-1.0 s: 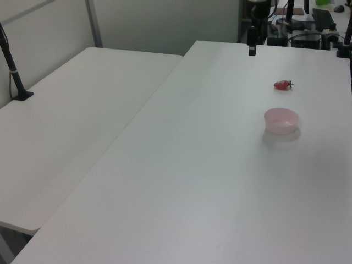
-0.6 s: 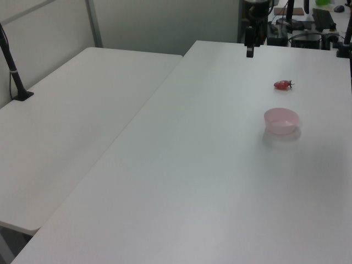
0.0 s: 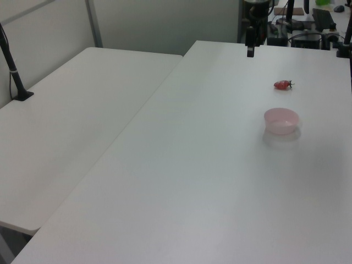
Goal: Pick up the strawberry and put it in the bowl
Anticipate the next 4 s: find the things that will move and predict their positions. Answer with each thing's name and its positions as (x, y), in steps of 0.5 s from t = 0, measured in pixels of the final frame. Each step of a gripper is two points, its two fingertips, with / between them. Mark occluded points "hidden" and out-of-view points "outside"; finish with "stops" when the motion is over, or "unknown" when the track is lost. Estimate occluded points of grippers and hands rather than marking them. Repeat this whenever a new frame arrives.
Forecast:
red strawberry: (283, 85) (283, 85) (283, 85) (283, 85) (281, 84) (277, 77) (272, 64) (273, 85) (279, 115)
gripper: (256, 47)/(250, 57) (270, 43)/(269, 52) (281, 68)/(280, 78) (287, 79)/(287, 89) (283, 84)/(283, 90) (280, 81)/(280, 85) (276, 58)/(276, 61) (273, 94)/(275, 97) (282, 102)/(286, 109)

